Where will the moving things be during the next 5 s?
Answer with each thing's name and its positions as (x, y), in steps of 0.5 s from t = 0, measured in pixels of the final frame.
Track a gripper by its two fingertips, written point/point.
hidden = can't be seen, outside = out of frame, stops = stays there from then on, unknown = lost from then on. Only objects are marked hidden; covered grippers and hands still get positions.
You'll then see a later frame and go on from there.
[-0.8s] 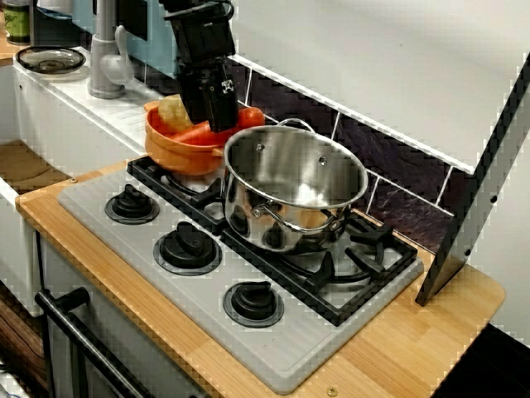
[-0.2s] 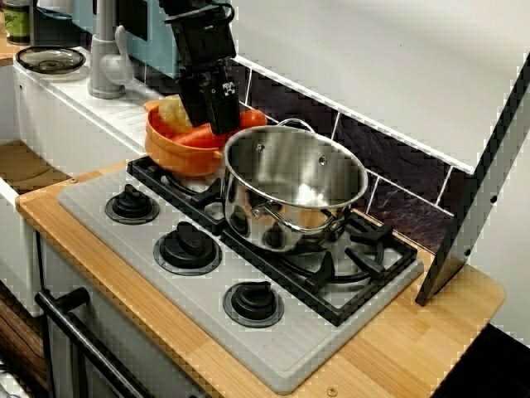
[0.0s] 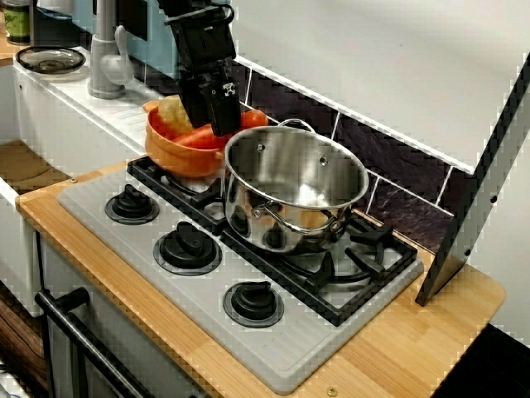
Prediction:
red toy sausage: (218, 134) (221, 132) (225, 129) (224, 130) (217, 118) (211, 101) (204, 84) (199, 61) (189, 62) (212, 77) (255, 94)
toy chicken drumstick: (181, 119) (181, 120) (179, 123) (179, 125) (177, 127) (174, 129) stops
black robot gripper: (202, 126)/(227, 133) (206, 127)/(231, 133) (210, 129)/(235, 137) (214, 128)/(240, 137) (211, 111)/(234, 120) (205, 92)/(224, 100) (199, 72)/(215, 80) (192, 50)/(210, 57) (183, 51)/(201, 60) (210, 65)/(224, 75) (257, 80)/(269, 91)

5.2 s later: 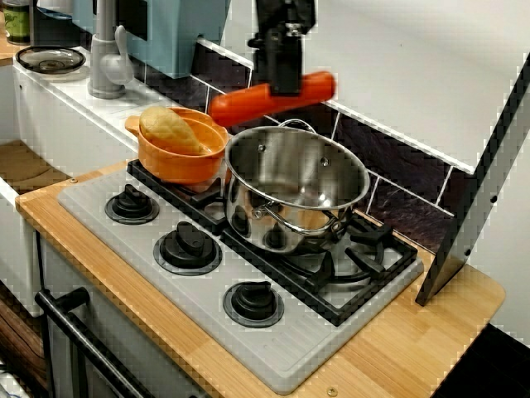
red toy sausage: (272, 99) (304, 120) (337, 142) (339, 161) (321, 178) (303, 196) (297, 207) (296, 207) (287, 205) (290, 206) (292, 206)
black robot gripper: (273, 84)/(286, 95) (300, 105)/(318, 115) (327, 127)/(351, 136) (337, 137)/(364, 144) (336, 141)/(364, 143) (335, 145)/(364, 142) stops

